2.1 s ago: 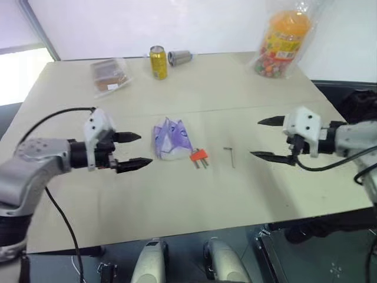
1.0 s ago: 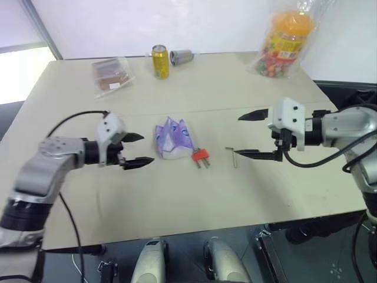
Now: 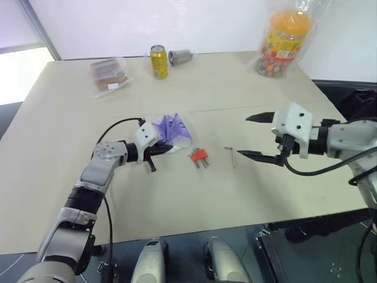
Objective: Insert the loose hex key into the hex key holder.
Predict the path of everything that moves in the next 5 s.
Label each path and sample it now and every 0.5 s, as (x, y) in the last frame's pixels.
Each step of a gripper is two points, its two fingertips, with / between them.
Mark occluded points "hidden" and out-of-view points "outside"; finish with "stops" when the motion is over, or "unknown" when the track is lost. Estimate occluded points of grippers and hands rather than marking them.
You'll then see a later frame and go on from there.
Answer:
purple tissue pack: (171, 133) (117, 122) hidden (2, 176) (4, 176) (5, 177) stops
orange hex key holder: (200, 156) (200, 156) (200, 156) (200, 156) (197, 157) (193, 157) (189, 158) (189, 157) (189, 157) (188, 152) (186, 131)
left gripper: (169, 141)/(174, 146) (94, 126)/(99, 129) (8, 156)/(22, 156) (9, 134)/(56, 128) (54, 134)/(90, 136) (99, 134)/(125, 144) (134, 133)/(152, 149) (134, 130)/(152, 147) (133, 128)/(153, 144) (136, 124)/(155, 141) (149, 114)/(164, 131)
right gripper: (245, 119)/(236, 151) (232, 122)/(224, 153) (220, 121)/(215, 151) (220, 121)/(214, 152) (212, 128)/(207, 156) (205, 134)/(201, 160) (194, 141)/(190, 165) (195, 146)/(191, 163) (196, 151)/(191, 162) (196, 148)/(191, 157) (194, 124)/(192, 135)

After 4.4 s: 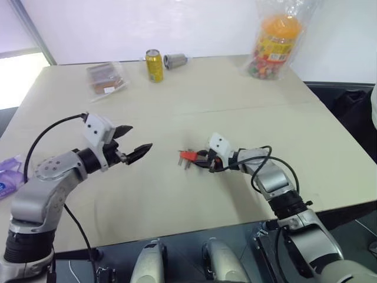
orange hex key holder: (188, 156) (186, 135) (184, 114) (182, 102) (180, 106) (180, 107) (181, 107) (180, 107) (176, 111) stops
metal L-shaped hex key: hidden hidden hidden (230, 155) (230, 155) (230, 155) (230, 155) (230, 155) (230, 155) (230, 155) (229, 144)
left gripper: (133, 126)/(153, 143) (146, 116)/(162, 133) (159, 105)/(172, 123) (168, 97)/(179, 116) (173, 94)/(183, 115) (176, 100)/(185, 111) (181, 106)/(186, 110) (180, 106)/(185, 109) (176, 110)/(181, 114) stops
right gripper: (196, 153)/(191, 161) (195, 129)/(192, 139) (193, 104)/(192, 117) (191, 90)/(191, 105) (189, 95)/(190, 110) (188, 96)/(189, 112) (188, 96)/(190, 113) (201, 96)/(199, 129) (232, 123)/(219, 147) (230, 141)/(223, 157) (225, 136)/(224, 141)

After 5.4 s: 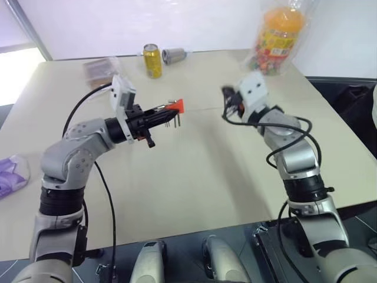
orange hex key holder: (174, 108) (176, 106) (178, 105) (179, 104) (179, 104) (179, 104) (179, 104) (179, 102) (180, 101) (195, 120) (215, 145)
metal L-shaped hex key: (226, 101) (209, 92) (191, 84) (181, 79) (183, 78) (184, 77) (182, 78) (183, 79) (184, 98) (200, 123) (220, 148)
left gripper: (175, 107)/(180, 111) (176, 106)/(181, 109) (178, 104)/(182, 108) (179, 103)/(183, 107) (179, 103)/(183, 107) (179, 103)/(183, 107) (179, 103)/(183, 107) (179, 102)/(183, 105) (179, 101)/(183, 104) (195, 120)/(199, 123) (215, 144)/(219, 147)
right gripper: (224, 87)/(221, 89) (207, 76)/(204, 80) (190, 65)/(186, 70) (179, 59)/(176, 64) (181, 58)/(177, 63) (182, 57)/(178, 63) (181, 58)/(177, 64) (181, 59)/(178, 64) (192, 62)/(175, 87) (221, 80)/(199, 108) (254, 102)/(231, 128)

